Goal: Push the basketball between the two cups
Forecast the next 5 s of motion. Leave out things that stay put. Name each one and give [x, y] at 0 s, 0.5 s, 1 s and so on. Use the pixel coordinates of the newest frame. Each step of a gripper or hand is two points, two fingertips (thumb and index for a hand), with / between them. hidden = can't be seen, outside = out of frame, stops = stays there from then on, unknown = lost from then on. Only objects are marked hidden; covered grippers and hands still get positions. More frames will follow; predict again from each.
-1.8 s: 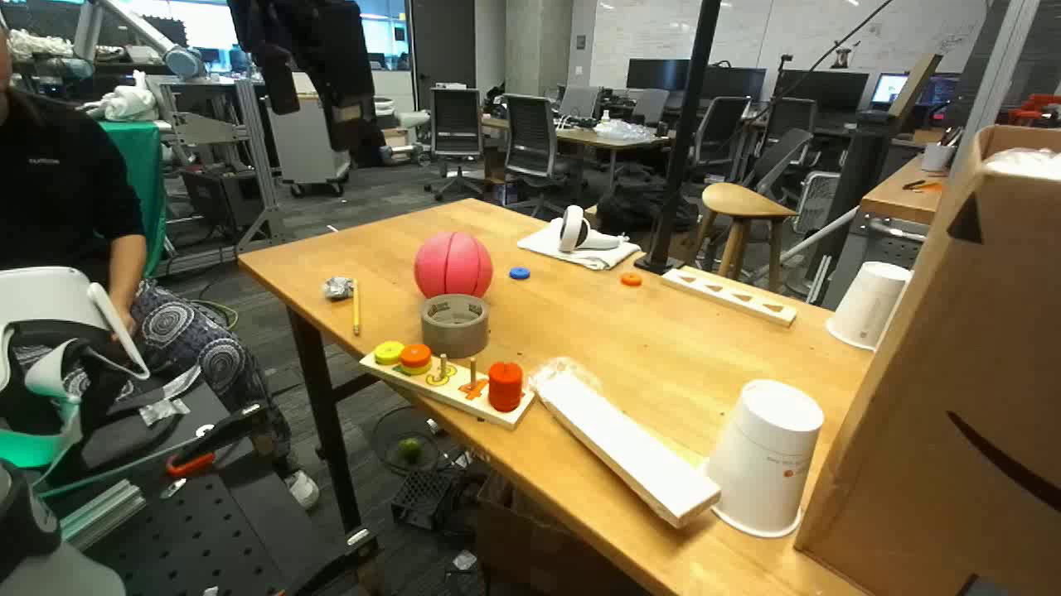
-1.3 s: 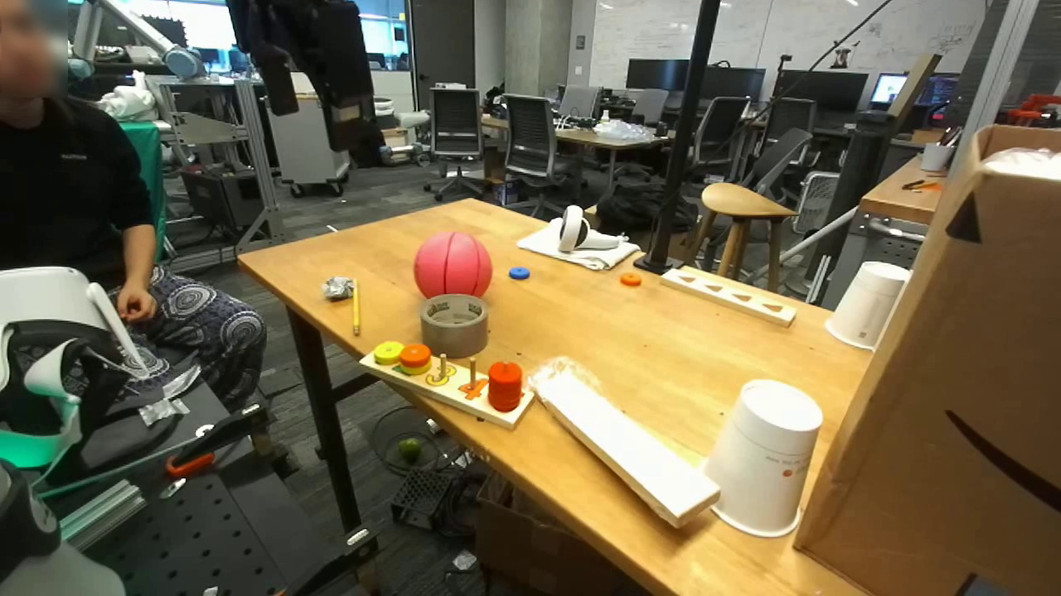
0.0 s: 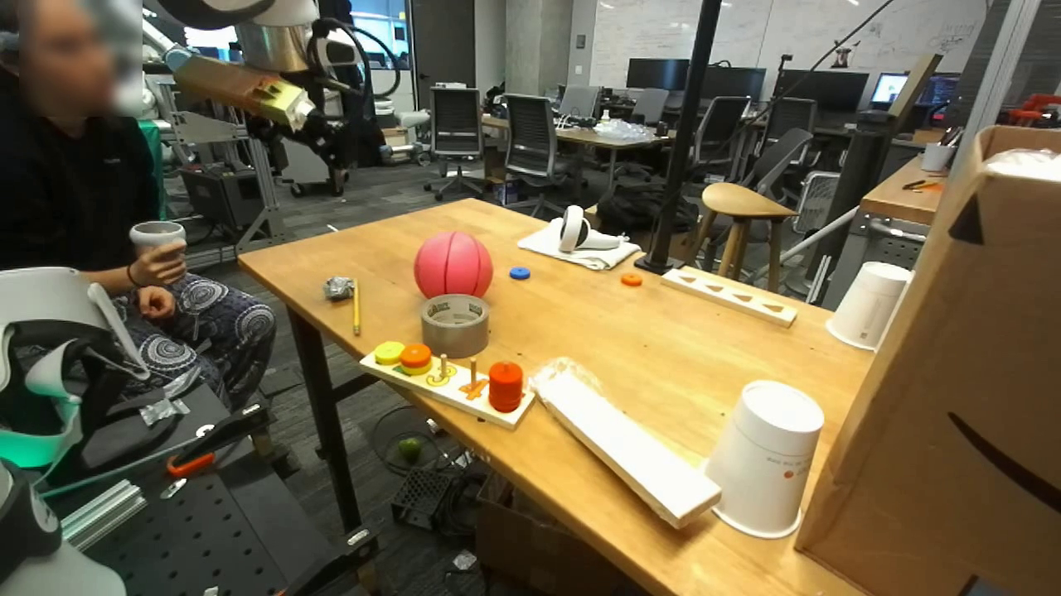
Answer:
pink basketball: [453, 268] [453, 268] [481, 275] [526, 285] [557, 293] [534, 288] [483, 275] [433, 269] [466, 275] [496, 275] [498, 271]
hand on the left: [152, 232]/[182, 245] [123, 263]/[156, 279] [54, 195]/[79, 215] [5, 140]/[22, 159] [40, 227]/[71, 237] [88, 238]/[118, 249] [113, 245]/[144, 258] [132, 255]/[167, 270] [77, 137]/[106, 149] [72, 140]/[101, 151] [104, 199]/[135, 209]
gripper: [337, 185]/[284, 168] [350, 224]/[300, 206] [399, 261]/[351, 242] [523, 225]/[465, 225] [524, 143]/[465, 162] [418, 219]/[368, 214] [368, 230]/[321, 213] [351, 227]/[303, 208] [433, 254]/[382, 243] [535, 153]/[477, 169] [418, 135]/[362, 142]

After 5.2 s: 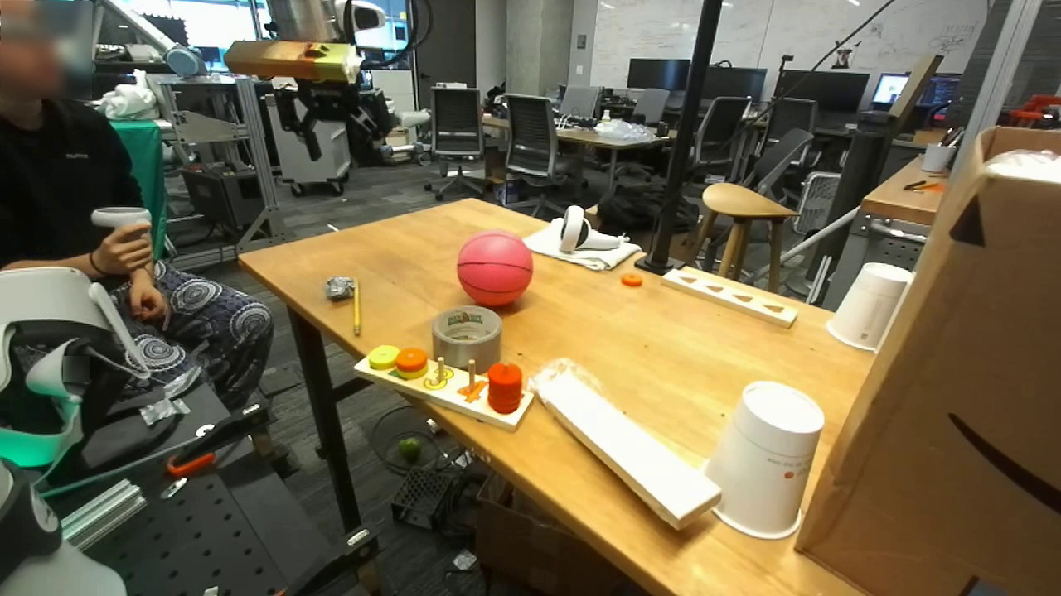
pink basketball: [494, 270] [452, 270] [429, 271] [508, 280] [533, 289] [516, 287] [500, 277] [493, 274] [486, 270] [474, 268] [453, 267]
hand on the left: [118, 217]/[149, 227] [136, 257]/[169, 273] [91, 229]/[121, 238] [75, 142]/[102, 151] [89, 211]/[122, 222] [97, 250]/[131, 266] [81, 245]/[115, 260] [69, 201]/[101, 210] [56, 157]/[86, 159] [60, 145]/[89, 145] [94, 196]/[125, 203]
gripper: [374, 161]/[319, 158] [342, 211]/[289, 197] [387, 265]/[336, 250] [479, 162]/[419, 174] [437, 131]/[380, 152] [388, 216]/[331, 213] [367, 256]/[316, 233] [367, 236]/[320, 205] [428, 246]/[379, 218] [478, 156]/[417, 155] [400, 167]/[343, 171]

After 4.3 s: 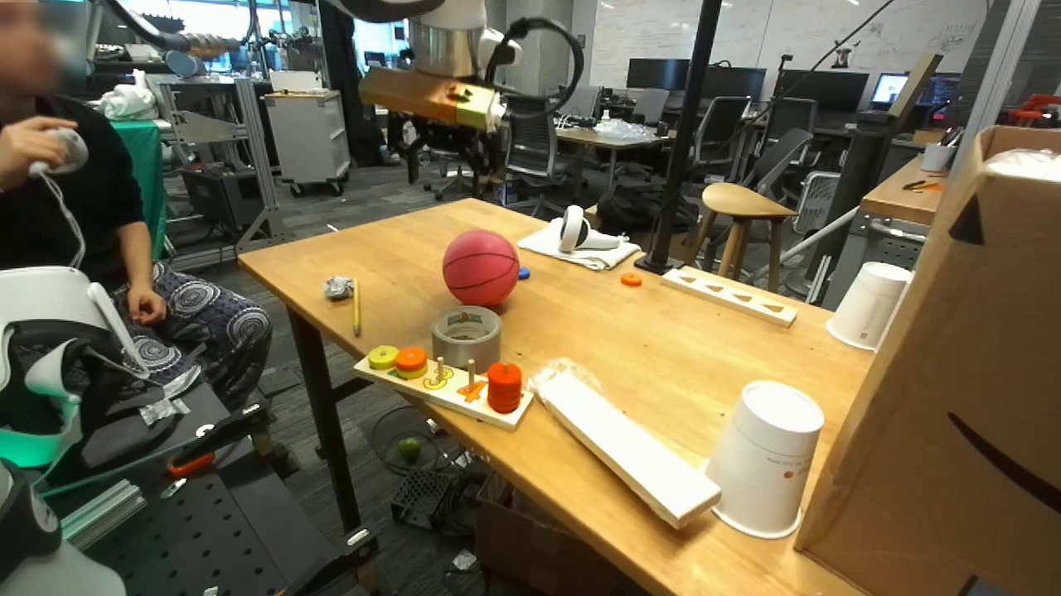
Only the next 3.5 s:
pink basketball: [481, 268] [460, 268] [440, 267] [449, 270] [517, 282] [585, 294] [657, 311] [732, 334]
hand on the left: [48, 127]/[76, 126] [83, 179]/[113, 184] [118, 230]/[150, 241] [131, 257]/[164, 271] [101, 233]/[134, 246] [70, 210]/[104, 220] [59, 205]/[92, 217] [63, 218]/[98, 232]
gripper: [474, 193]/[416, 182] [433, 146]/[374, 153] [353, 207]/[298, 204] [332, 255]/[280, 243] [426, 277]/[375, 265] [552, 169]/[490, 186] [484, 153]/[424, 170] [406, 210]/[348, 210]

